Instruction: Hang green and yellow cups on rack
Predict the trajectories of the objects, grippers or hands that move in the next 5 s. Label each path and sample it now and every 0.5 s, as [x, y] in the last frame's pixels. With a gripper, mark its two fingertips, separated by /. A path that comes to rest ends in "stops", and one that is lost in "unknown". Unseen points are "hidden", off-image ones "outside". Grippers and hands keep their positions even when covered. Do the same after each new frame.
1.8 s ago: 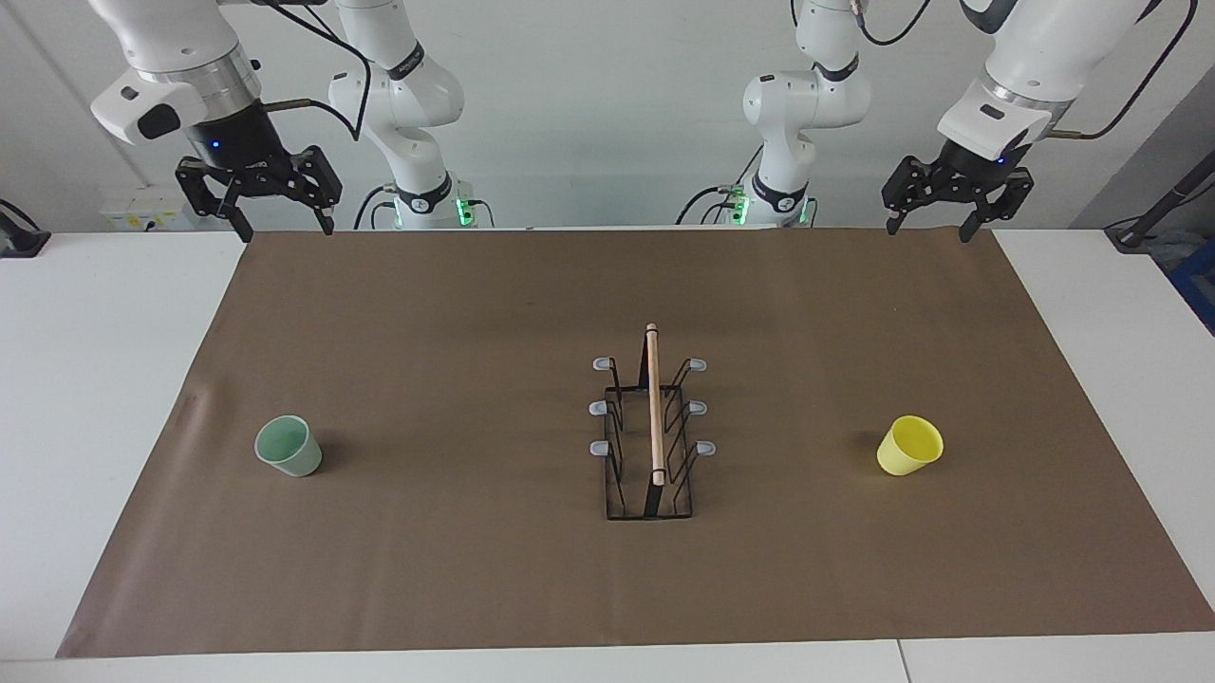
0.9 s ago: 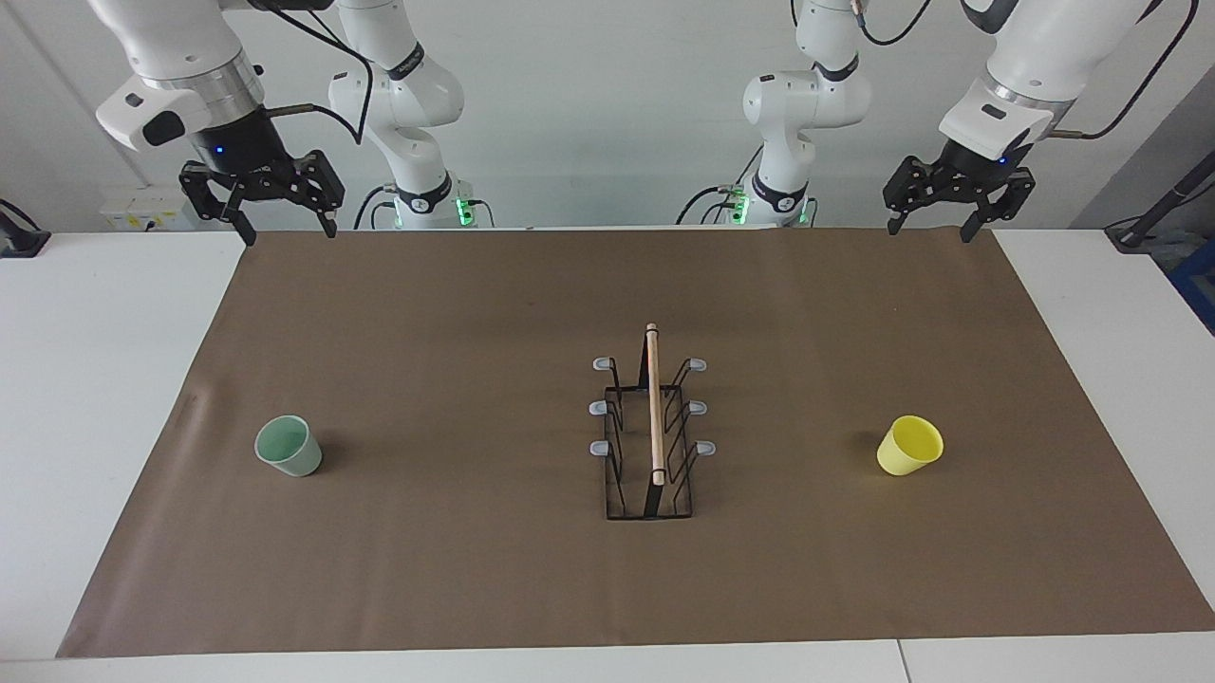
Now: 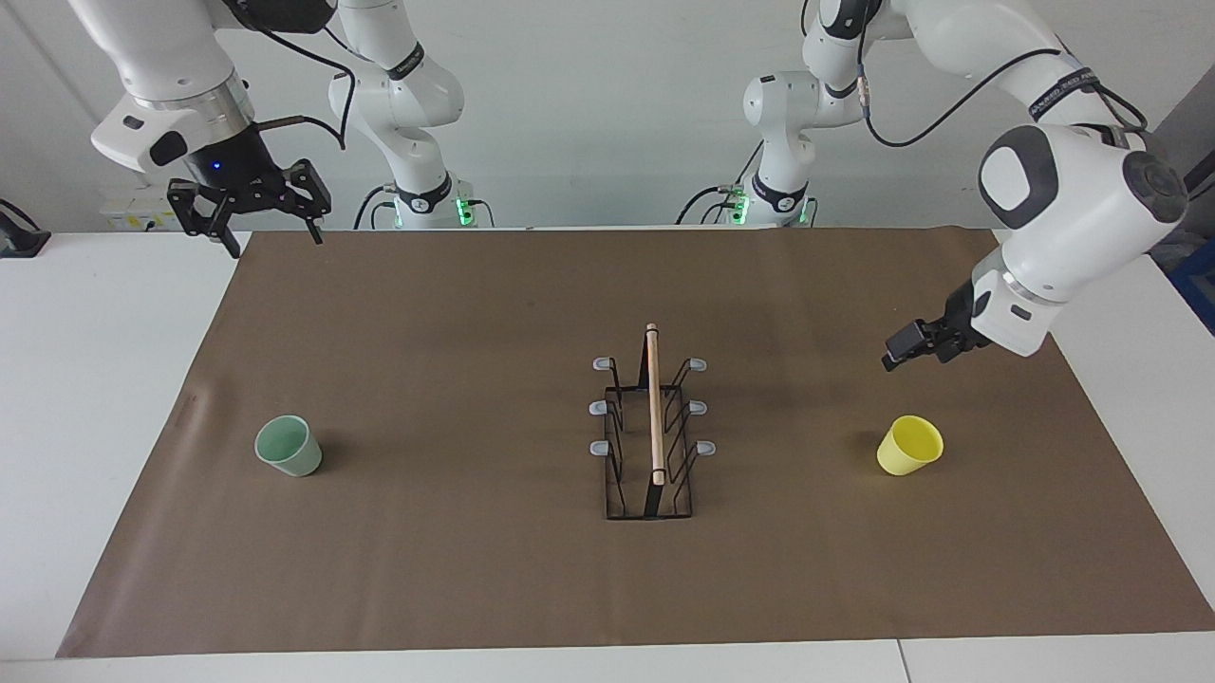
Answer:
yellow cup: [909, 446] [909, 446] [909, 446] [909, 446] [909, 446] [909, 446] [909, 446] [909, 446] [911, 448] [925, 435] [909, 405]
robot's left gripper: [892, 366]/[941, 357] [965, 400]/[964, 368] [962, 436]/[929, 393] [960, 446]/[919, 404] [950, 454]/[906, 413] [941, 464]/[897, 424] [938, 469]/[892, 430] [930, 474]/[886, 437] [922, 474]/[887, 446] [943, 464]/[910, 438] [924, 434]/[901, 409]
robot's right gripper: [239, 253]/[315, 240] [259, 300]/[323, 271] [337, 360]/[370, 323] [366, 400]/[376, 360] [380, 434]/[377, 392] [375, 457]/[363, 416] [353, 468]/[340, 429] [328, 473]/[317, 432] [310, 476]/[300, 437] [291, 481]/[281, 443] [285, 482]/[275, 455]

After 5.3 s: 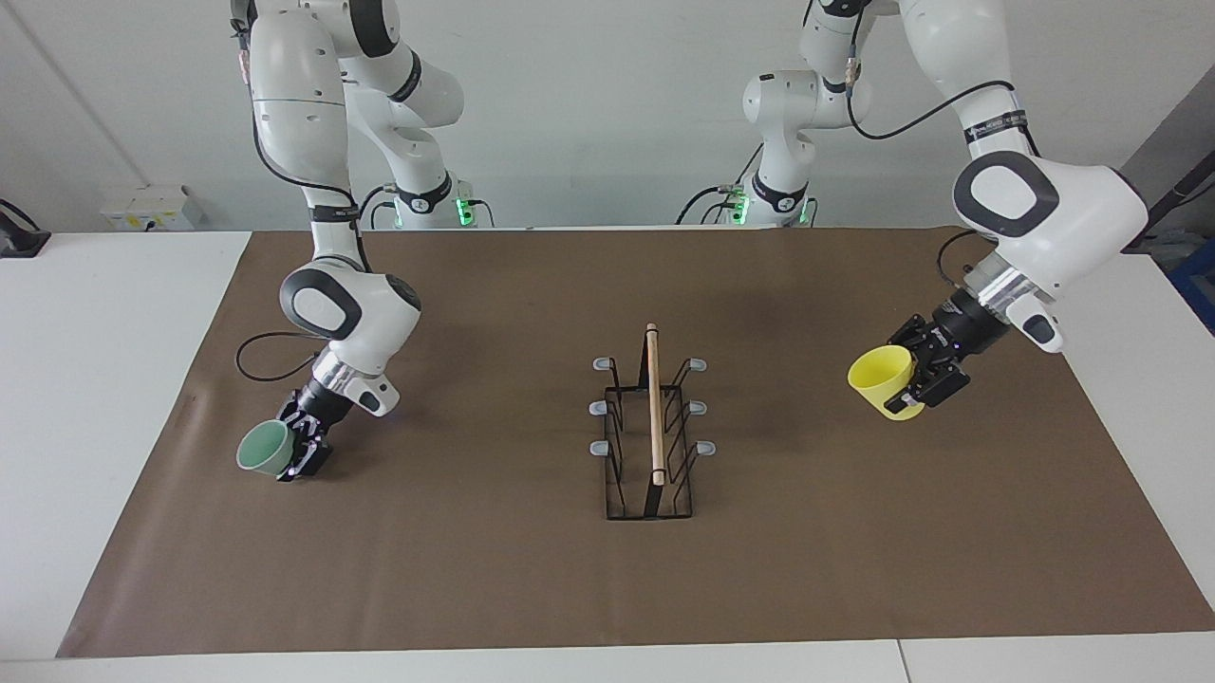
green cup: [271, 448] [278, 452] [287, 452] [312, 446] [352, 420] [418, 351] [477, 329] [487, 324] [531, 324] [553, 330] [565, 337]
yellow cup: [887, 381] [848, 341] [798, 328] [788, 328] [775, 327] [746, 332] [741, 342] [735, 348] [723, 349] [709, 360] [695, 374]
robot's left gripper: [888, 405]/[875, 378] [840, 366]/[838, 336] [790, 350]/[792, 320] [793, 352]/[792, 319] [772, 357]/[776, 324] [748, 357]/[757, 325] [747, 368]/[755, 338] [743, 373]/[750, 344] [728, 374]/[736, 345] [712, 372]/[722, 344] [701, 374]/[715, 340]
robot's right gripper: [283, 482]/[274, 455] [297, 485]/[290, 461] [303, 482]/[298, 460] [335, 476]/[337, 449] [358, 437]/[372, 407] [411, 385]/[435, 354] [481, 363]/[508, 325] [498, 358]/[527, 318] [536, 358]/[566, 320] [549, 369]/[579, 334] [561, 368]/[592, 334]

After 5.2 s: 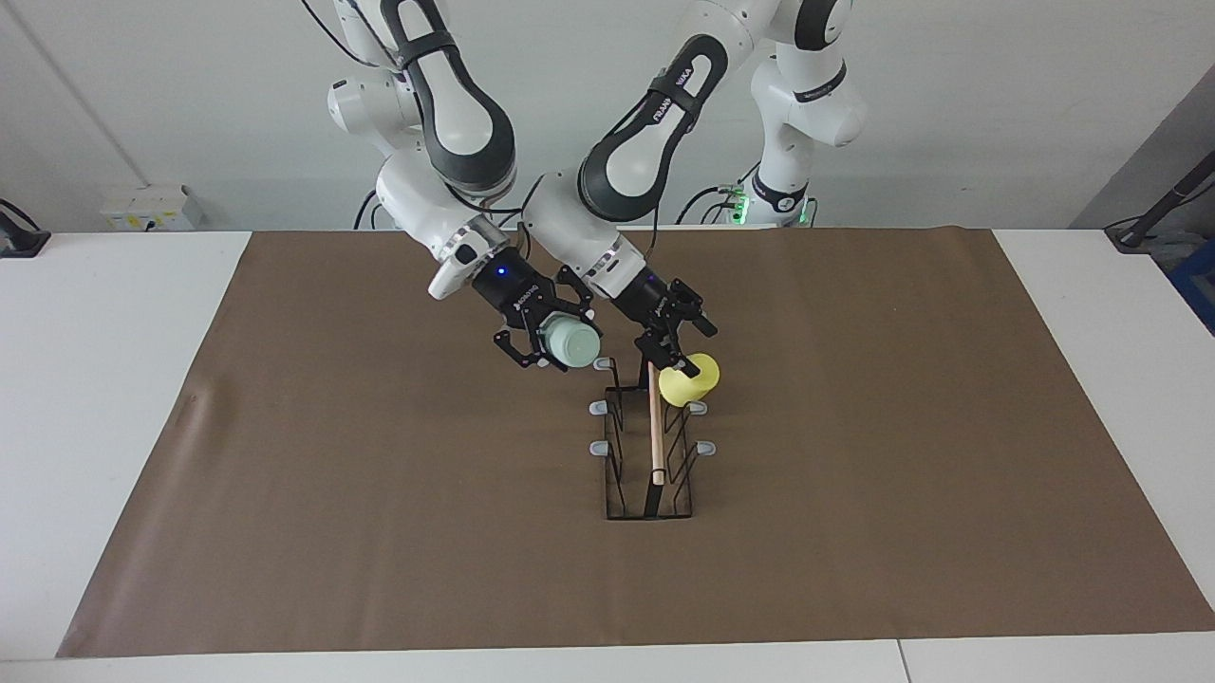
green cup: [570, 340] [555, 349] [539, 358] [543, 359] [548, 357] [567, 350] [595, 343] [609, 354] [616, 357] stops
robot's left gripper: [698, 374]/[714, 337] [701, 375]/[716, 338] [702, 375]/[717, 338] [706, 374]/[720, 337] [771, 364]/[784, 323] [876, 383]/[892, 336] [924, 375]/[957, 338] [899, 344]/[956, 331] [907, 279]/[973, 278] [920, 251]/[987, 251] [907, 247]/[974, 248]
robot's right gripper: [568, 371]/[599, 338] [579, 374]/[609, 341] [540, 391]/[573, 359] [542, 391]/[575, 358] [547, 389]/[580, 356] [580, 373]/[612, 342] [601, 373]/[632, 342] [608, 388]/[639, 357] [616, 388]/[646, 358] [611, 391]/[642, 361] [608, 395]/[638, 366]

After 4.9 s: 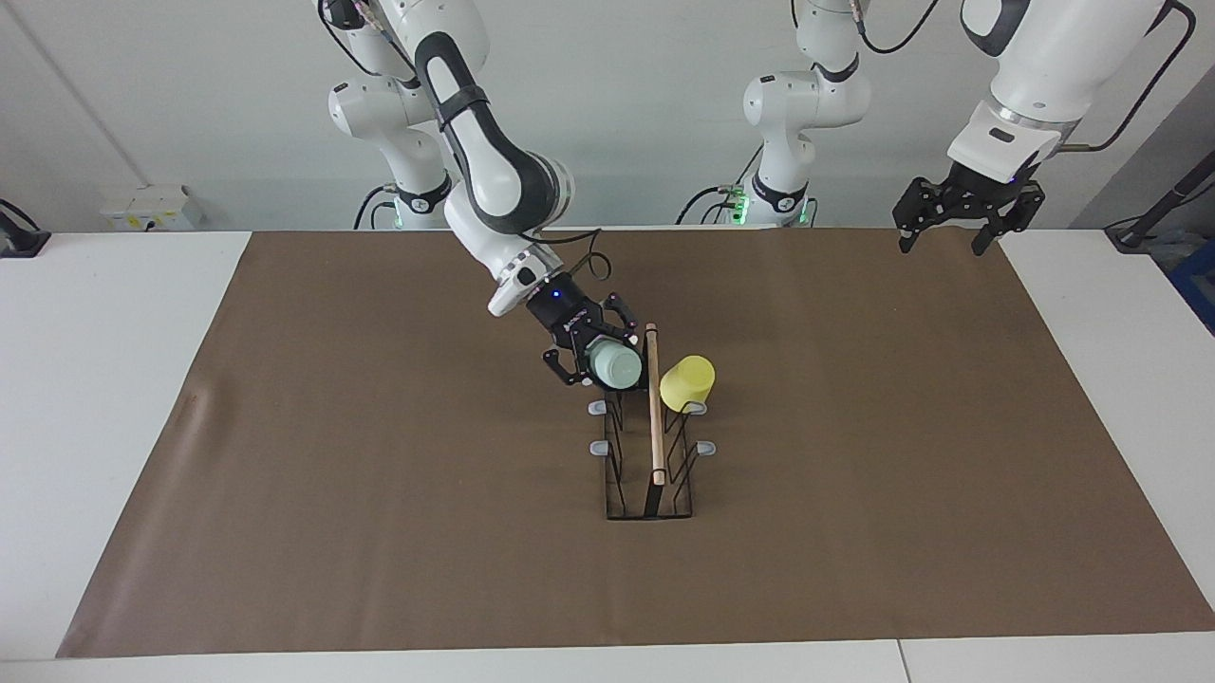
robot's right gripper: [609, 393]/[639, 364] [609, 394]/[638, 366] [604, 396]/[635, 366] [591, 399]/[634, 361] [557, 414]/[604, 377] [515, 437]/[553, 405] [468, 456]/[486, 423] [380, 436]/[379, 396] [383, 378]/[395, 329] [356, 349]/[403, 304] [343, 334]/[401, 301]

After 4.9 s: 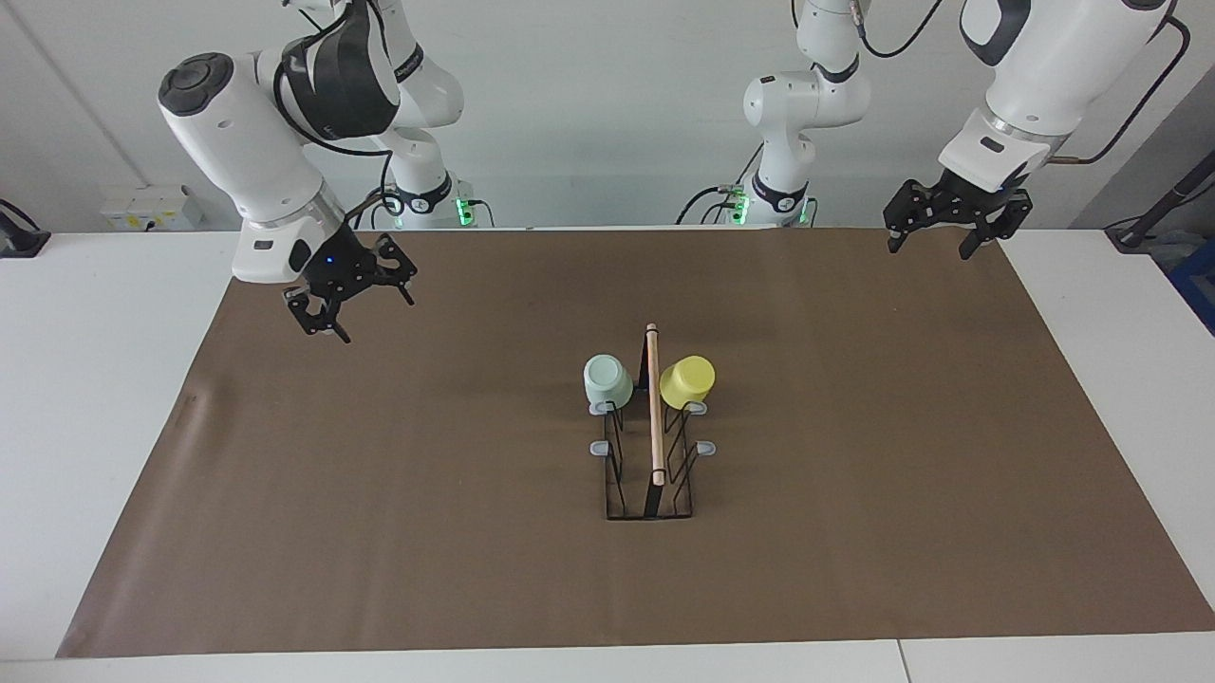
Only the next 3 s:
robot's right gripper: [350, 337]/[407, 303] [313, 305]/[378, 283] [325, 284]/[391, 271] [319, 283]/[386, 270] [303, 280]/[370, 269] [300, 280]/[368, 269] [292, 279]/[361, 270]

